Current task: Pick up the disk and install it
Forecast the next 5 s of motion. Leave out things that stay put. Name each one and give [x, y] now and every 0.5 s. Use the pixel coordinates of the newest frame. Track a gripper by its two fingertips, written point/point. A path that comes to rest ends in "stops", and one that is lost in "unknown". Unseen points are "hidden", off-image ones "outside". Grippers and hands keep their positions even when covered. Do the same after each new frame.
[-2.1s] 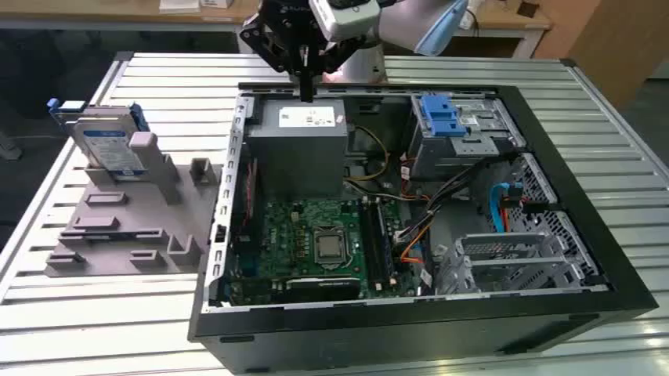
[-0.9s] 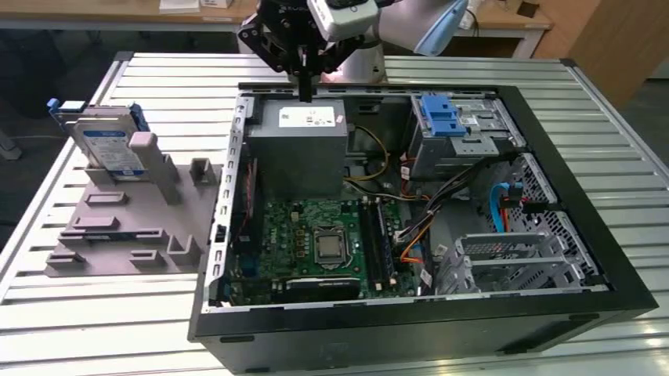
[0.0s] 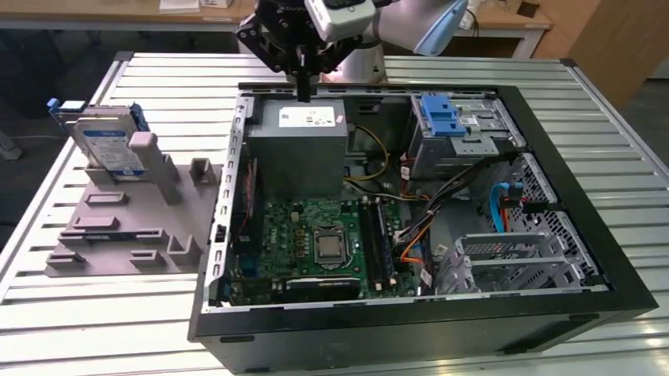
gripper: [308, 98]/[308, 98] [307, 98]/[306, 98] [305, 98]/[305, 98] [303, 98]/[303, 98] [302, 97]/[301, 97] [300, 96]/[299, 96] [298, 96]/[298, 96] [296, 96]/[296, 96] [294, 96]/[293, 96] stops

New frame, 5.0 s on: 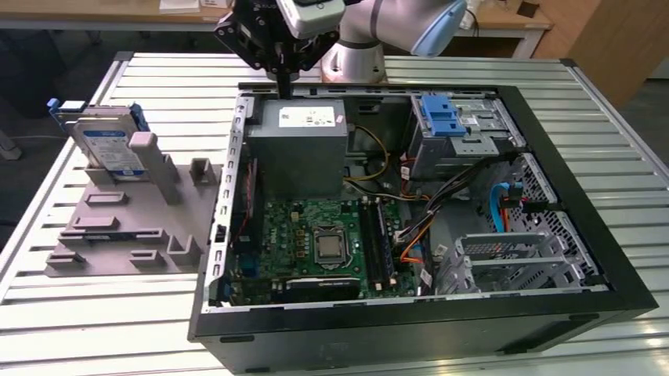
gripper: [290, 96]/[289, 96] [287, 96]/[287, 96] [285, 96]/[284, 96] [284, 96]/[283, 96] [282, 96]/[282, 96] [281, 97]/[281, 97] [280, 97]/[279, 97] stops

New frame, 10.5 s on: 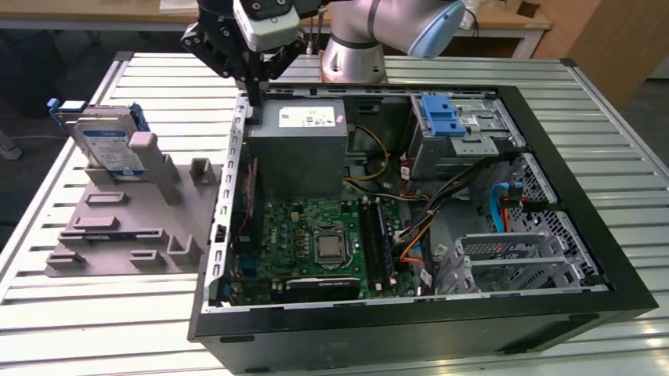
gripper: [262, 103]/[261, 103] [260, 103]/[260, 103] [259, 104]/[258, 104] [258, 104]/[257, 104] [256, 105]/[256, 104] [255, 105]/[255, 105] [255, 105]/[254, 105] [253, 105]/[252, 105] [249, 105]/[249, 105] [247, 105]/[247, 105] [244, 107]/[243, 107]

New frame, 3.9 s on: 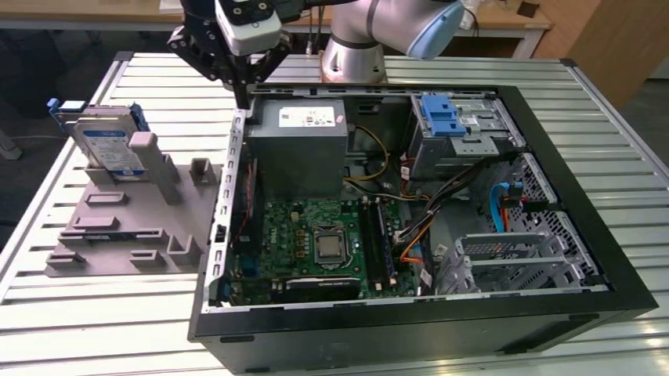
gripper: [250, 105]/[250, 105] [247, 105]/[247, 105] [245, 107]/[245, 107] [243, 108]/[243, 108] [240, 109]/[240, 109] [237, 111]/[237, 111] stops

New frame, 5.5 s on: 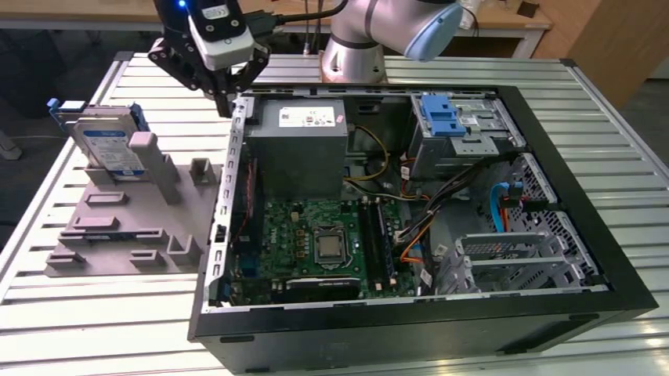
gripper: [232, 114]/[231, 113] [227, 112]/[226, 112] [219, 106]/[219, 106] [203, 103]/[203, 103] [186, 102]/[186, 102] [170, 99]/[170, 99] [163, 99]/[163, 99] [161, 99]/[160, 99] [150, 99]/[149, 99] [132, 98]/[132, 98] [116, 97]/[115, 97]

